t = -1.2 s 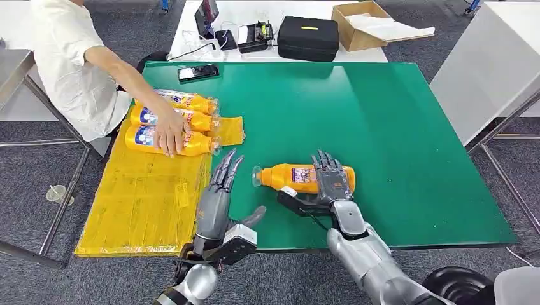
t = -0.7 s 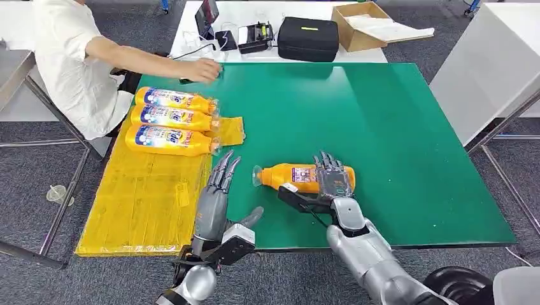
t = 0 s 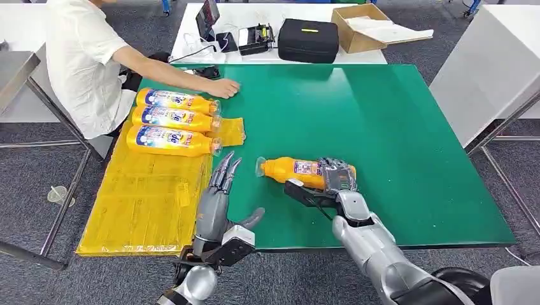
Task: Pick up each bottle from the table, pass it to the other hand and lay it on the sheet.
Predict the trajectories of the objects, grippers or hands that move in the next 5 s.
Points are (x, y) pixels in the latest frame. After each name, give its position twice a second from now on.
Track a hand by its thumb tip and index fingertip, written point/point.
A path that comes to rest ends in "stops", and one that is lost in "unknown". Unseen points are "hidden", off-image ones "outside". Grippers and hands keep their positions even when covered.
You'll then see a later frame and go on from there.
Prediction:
orange detergent bottle: (307, 172) (304, 171) (301, 169) (292, 172) (276, 172) (256, 172) (244, 178) (234, 184) (235, 183) (232, 182) (217, 179)
left robot hand: (262, 210)/(241, 158) (261, 206)/(232, 157) (259, 203)/(224, 155) (257, 200)/(221, 161) (260, 199)/(221, 163) (267, 201)/(224, 162) (264, 195)/(232, 165) (256, 185)/(226, 154) (255, 183)/(224, 160) (252, 181)/(220, 158) (233, 190)/(217, 154)
right robot hand: (310, 188)/(321, 160) (310, 192)/(320, 161) (310, 195)/(319, 163) (297, 201)/(309, 167) (283, 204)/(294, 168) (268, 206)/(278, 167) (257, 211)/(263, 170) (245, 217)/(252, 172) (240, 224)/(250, 166) (240, 220)/(256, 161) (311, 185)/(357, 141)

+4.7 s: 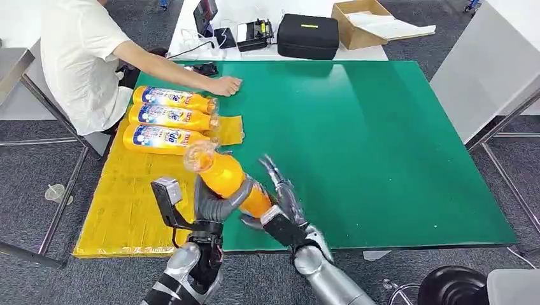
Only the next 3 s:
orange detergent bottle: (231, 181) (208, 178) (191, 183) (182, 187) stops
left robot hand: (251, 180)/(219, 158) (222, 197)/(216, 152) (210, 199)/(211, 161) (204, 203)/(208, 168) (205, 204)/(214, 167) (206, 204)/(220, 166) (219, 202)/(220, 155)
right robot hand: (241, 217)/(262, 158) (358, 163)/(420, 129) (393, 176)/(438, 139) (399, 179)/(434, 142) (394, 178)/(425, 143) (393, 178)/(422, 144) (394, 184)/(424, 148)

